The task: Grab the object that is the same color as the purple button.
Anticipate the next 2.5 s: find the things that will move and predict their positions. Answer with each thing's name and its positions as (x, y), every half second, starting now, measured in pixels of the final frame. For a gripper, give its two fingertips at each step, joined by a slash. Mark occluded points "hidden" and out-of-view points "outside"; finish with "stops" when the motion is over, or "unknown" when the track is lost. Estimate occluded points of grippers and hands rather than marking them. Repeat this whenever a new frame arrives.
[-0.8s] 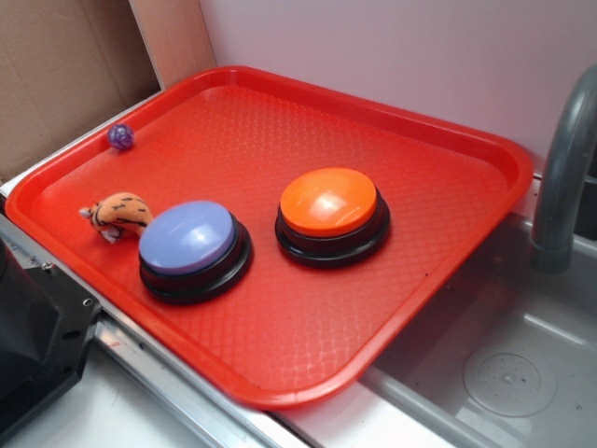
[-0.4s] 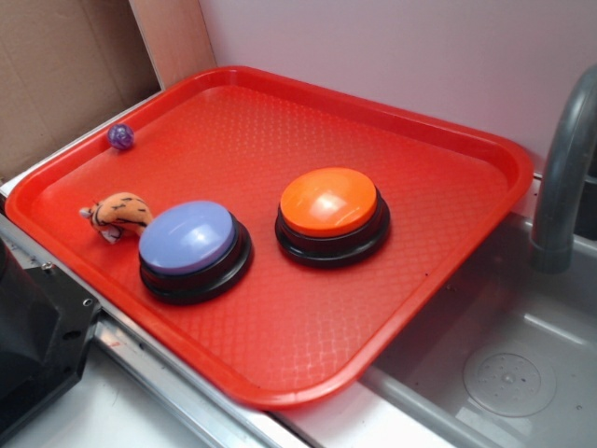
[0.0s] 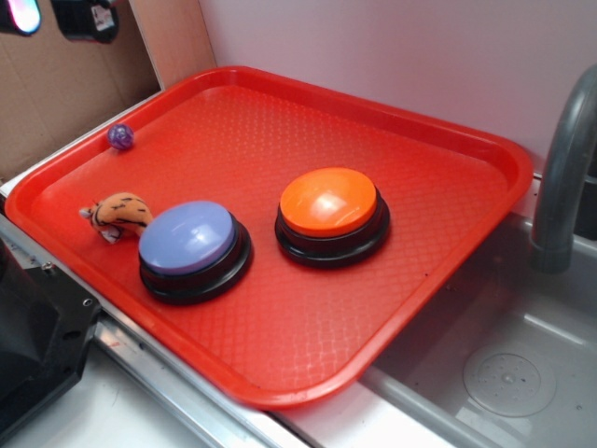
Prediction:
purple marbled ball: (120, 137) (120, 137) (131, 132) (141, 128) (122, 97) (102, 65)
robot's right gripper: (44, 42)/(105, 47) (47, 95)/(112, 80) (76, 142)/(133, 121) (115, 154)/(159, 136) (111, 145)/(150, 134) (96, 79)/(136, 75)

